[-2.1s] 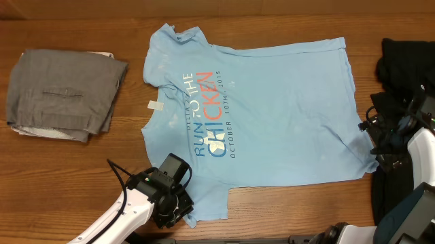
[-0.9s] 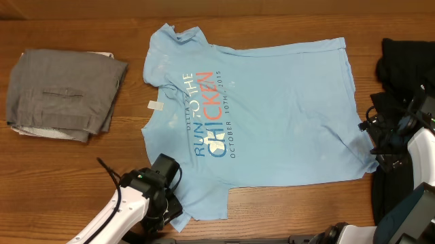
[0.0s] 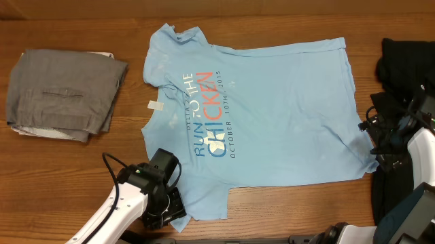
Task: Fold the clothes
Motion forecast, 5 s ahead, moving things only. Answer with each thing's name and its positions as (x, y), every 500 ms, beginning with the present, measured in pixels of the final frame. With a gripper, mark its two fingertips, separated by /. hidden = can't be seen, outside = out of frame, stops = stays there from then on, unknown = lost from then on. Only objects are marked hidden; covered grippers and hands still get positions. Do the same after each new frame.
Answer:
robot's left gripper: (167, 223)/(182, 216) (167, 227)/(186, 217) (173, 225)/(181, 220) (174, 228)/(174, 227) (166, 211)/(167, 210) (165, 210)/(166, 210) (165, 223)/(168, 222) (161, 226)/(173, 221) (166, 225)/(166, 225) stops
robot's right gripper: (360, 130)/(379, 159) (360, 130)/(379, 159) (360, 130)/(379, 159) (360, 130)/(379, 159) (360, 130)/(379, 159) (360, 130)/(379, 159) (360, 130)/(379, 159) (360, 130)/(379, 159) (360, 130)/(379, 159) (350, 129)/(367, 158) (352, 143)/(367, 168)

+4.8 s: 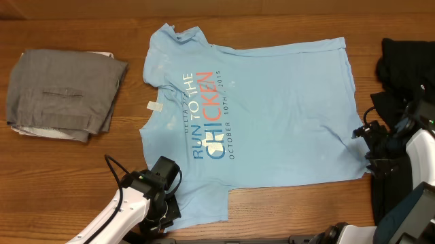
robot's right gripper: (352, 139)/(368, 166) (360, 148)/(373, 174) (357, 153)/(368, 178) (375, 146)/(382, 176) (403, 145)/(404, 176) (391, 130)/(396, 162) (370, 140)/(383, 169) (364, 151)/(376, 176) (366, 153)/(377, 175) (362, 162)/(375, 184) (361, 160)/(373, 175)

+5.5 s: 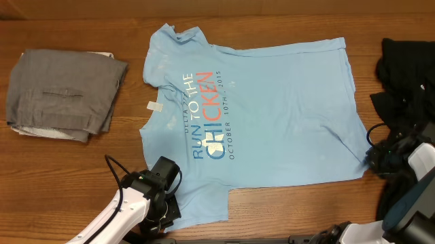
light blue printed T-shirt: (247, 118) (247, 118) (248, 117) (249, 121) (251, 121) (250, 110) (247, 100) stops
robot's left gripper: (167, 224)/(167, 224) (167, 225)/(167, 225) (167, 215)/(167, 215) (158, 230)/(158, 230) (157, 215)/(157, 215) (153, 146)/(153, 146) (159, 119)/(160, 119) (160, 105)/(160, 105) (158, 108)/(158, 108) (157, 109)/(157, 109) (135, 109)/(156, 102)
robot's right gripper: (367, 162)/(369, 165) (369, 165)/(369, 165) (378, 153)/(378, 153) (386, 157)/(386, 157) (384, 157)/(384, 157) (368, 122)/(369, 122) (366, 101)/(366, 101) (350, 95)/(350, 96) (347, 93)/(348, 94) (341, 95)/(343, 97) (330, 77)/(348, 94)

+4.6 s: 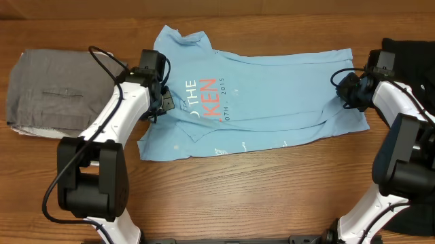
light blue printed T-shirt: (247, 100) (247, 100) (247, 100) (247, 100) (247, 100) (252, 104) (255, 107) stops
robot's left gripper: (157, 109)/(157, 109) (131, 103)/(153, 96) (152, 118)/(152, 118) (163, 151)/(163, 151) (160, 153)/(160, 153) (147, 159)/(147, 159) (144, 133)/(144, 133) (123, 138)/(154, 123) stops
robot's right gripper: (339, 92)/(344, 96) (339, 75)/(358, 94) (367, 108)/(367, 108) (346, 120)/(346, 120) (347, 125)/(347, 125) (354, 139)/(355, 140) (358, 136)/(363, 141) (364, 125)/(364, 125) (358, 131)/(358, 131) (351, 130)/(352, 130) (341, 106)/(345, 112)

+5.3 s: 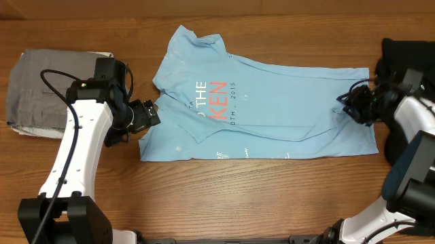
robot's right gripper: (338, 98)/(344, 107) (358, 86)/(366, 95) (341, 96)/(349, 105) (341, 101)/(350, 111) (344, 107)/(346, 109) (350, 103)/(350, 103) (357, 98)/(357, 98) (361, 96)/(361, 97) (362, 97)/(362, 97) (364, 96)/(364, 96) (369, 96)/(369, 96)

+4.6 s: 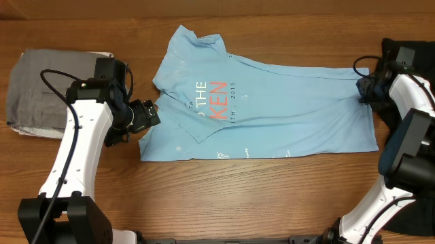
robot's left gripper: (123, 138)/(154, 122) (123, 138)/(154, 122) (123, 138)/(154, 122) (123, 138)/(154, 122) (123, 138)/(154, 122) (123, 136)/(154, 120) (108, 125)/(135, 104) (91, 131)/(115, 106) stops
robot's right gripper: (364, 96)/(364, 96) (369, 95)/(369, 96) (363, 87)/(374, 104) (332, 64)/(350, 78) (253, 116)/(254, 116) (212, 134)/(223, 129) (195, 136)/(206, 127) (196, 138)/(206, 130) (196, 138)/(205, 129) (198, 142)/(207, 134) (199, 133)/(200, 133)

